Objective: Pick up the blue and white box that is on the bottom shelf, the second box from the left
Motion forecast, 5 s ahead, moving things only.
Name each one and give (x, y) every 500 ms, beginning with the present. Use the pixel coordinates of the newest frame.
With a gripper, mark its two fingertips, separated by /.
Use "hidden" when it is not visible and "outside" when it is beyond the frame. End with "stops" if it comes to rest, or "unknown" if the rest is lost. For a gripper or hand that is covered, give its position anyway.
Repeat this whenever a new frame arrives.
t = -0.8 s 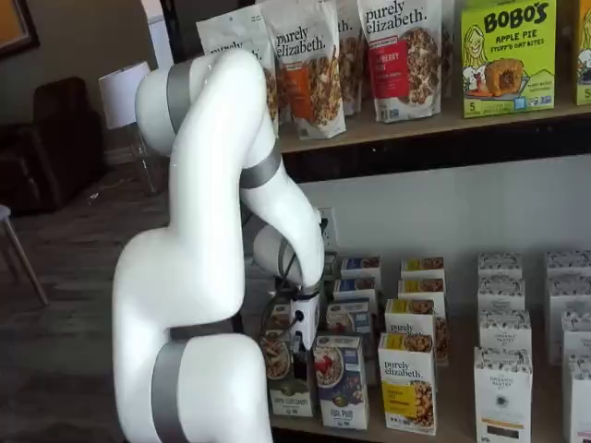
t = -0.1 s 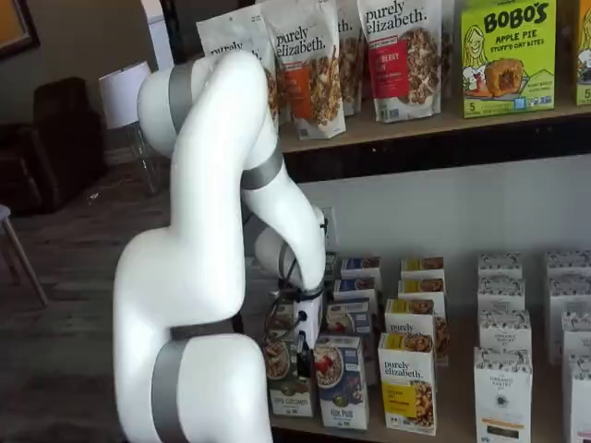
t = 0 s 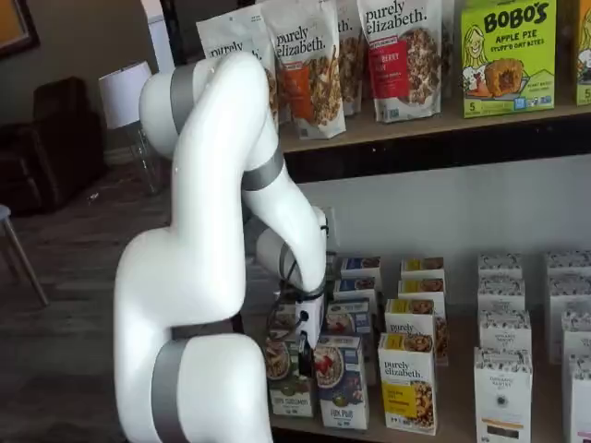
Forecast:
gripper: (307, 371)/(315, 340) (313, 368)/(321, 336) (318, 360)/(325, 329) (324, 354)/(330, 324) (329, 354)/(336, 324) (331, 358)/(337, 329) (330, 363)/(336, 334) (330, 365)/(336, 337) (330, 367)/(336, 339) (330, 369)/(335, 342) (331, 367)/(335, 347)

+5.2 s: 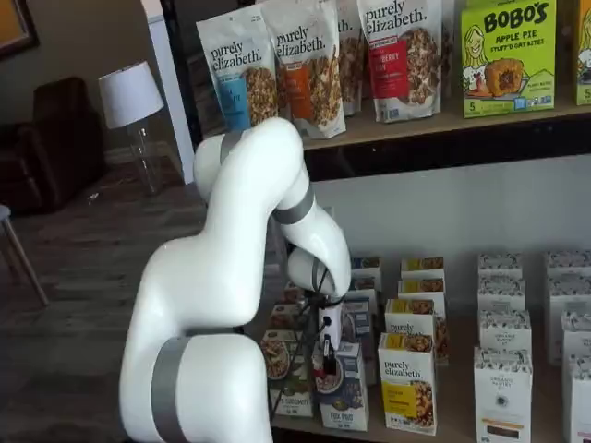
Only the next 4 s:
blue and white Flax Plus box: (340, 387) (340, 387) (340, 388) (338, 388) (333, 391) (327, 395) stops
gripper: (331, 367)/(335, 347) (331, 367)/(334, 350) (331, 367)/(334, 352) (328, 366)/(331, 351) (324, 369)/(327, 353) (316, 372)/(320, 355) (315, 372)/(320, 354) (315, 368)/(319, 349) unknown

